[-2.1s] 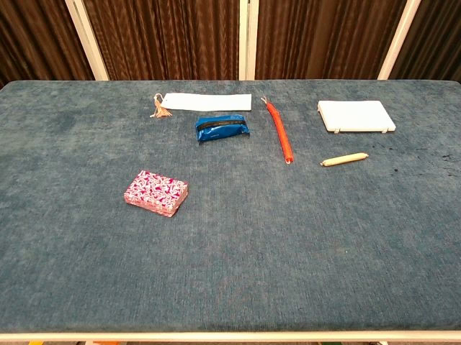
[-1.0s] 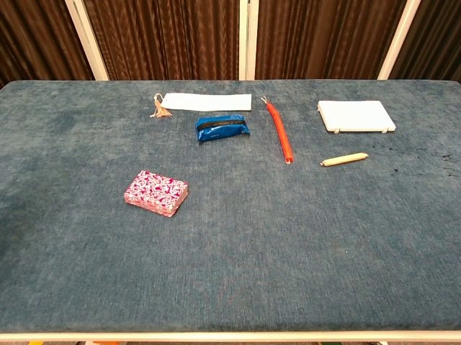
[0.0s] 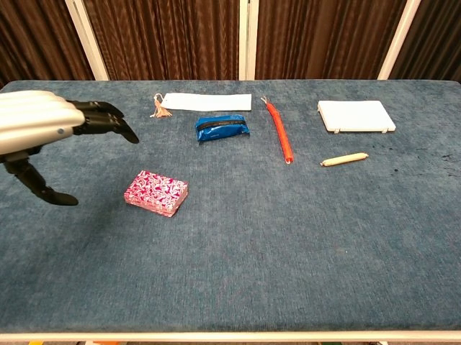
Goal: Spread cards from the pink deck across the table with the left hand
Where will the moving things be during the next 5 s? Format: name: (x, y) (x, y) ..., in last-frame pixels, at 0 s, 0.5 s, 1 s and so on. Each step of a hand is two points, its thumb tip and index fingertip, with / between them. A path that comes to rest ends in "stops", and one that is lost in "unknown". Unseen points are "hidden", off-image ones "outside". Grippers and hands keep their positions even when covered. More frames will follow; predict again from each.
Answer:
pink patterned card packet: (156, 191) (156, 191) (156, 191) (156, 191) (156, 191) (156, 191) (155, 192) (155, 191) (153, 188) (148, 184) (130, 167)
left robot hand: (76, 202)/(138, 142) (101, 207)/(156, 154) (123, 207)/(168, 164) (136, 206)/(173, 170) (139, 206)/(172, 176) (139, 206)/(170, 178) (141, 207)/(169, 180) (143, 206)/(170, 179) (141, 203)/(168, 176) (136, 199)/(162, 172) (118, 182)/(143, 154)

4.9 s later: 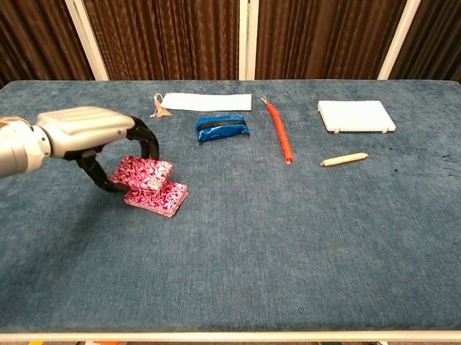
pink patterned card packet: (141, 173) (87, 143) (96, 158) (96, 158) (96, 158) (96, 158) hidden hidden hidden hidden hidden
left robot hand: (128, 188)/(155, 160) (78, 157)/(97, 130) (81, 163)/(105, 128) (94, 167)/(125, 122) (119, 196)/(158, 156) (140, 206)/(177, 167) (145, 209)/(178, 171) (144, 209)/(175, 174) (143, 210)/(173, 178) (143, 210)/(170, 181) (145, 209)/(170, 182)

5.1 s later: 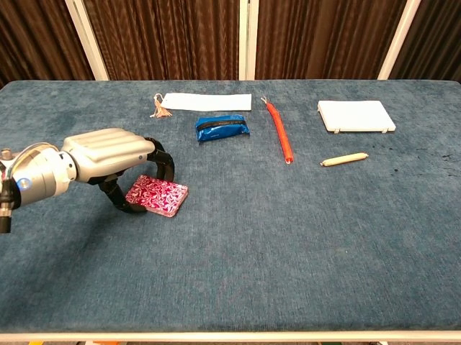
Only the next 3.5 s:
pink patterned card packet: (157, 195) (158, 195) (158, 192) (159, 180) (166, 160) (179, 155) (185, 158) (185, 156)
left robot hand: (145, 209)/(170, 182) (147, 209)/(170, 181) (147, 207)/(170, 179) (149, 194)/(171, 166) (157, 174)/(177, 147) (169, 165)/(189, 139) (169, 161)/(195, 122) (153, 155)/(184, 106)

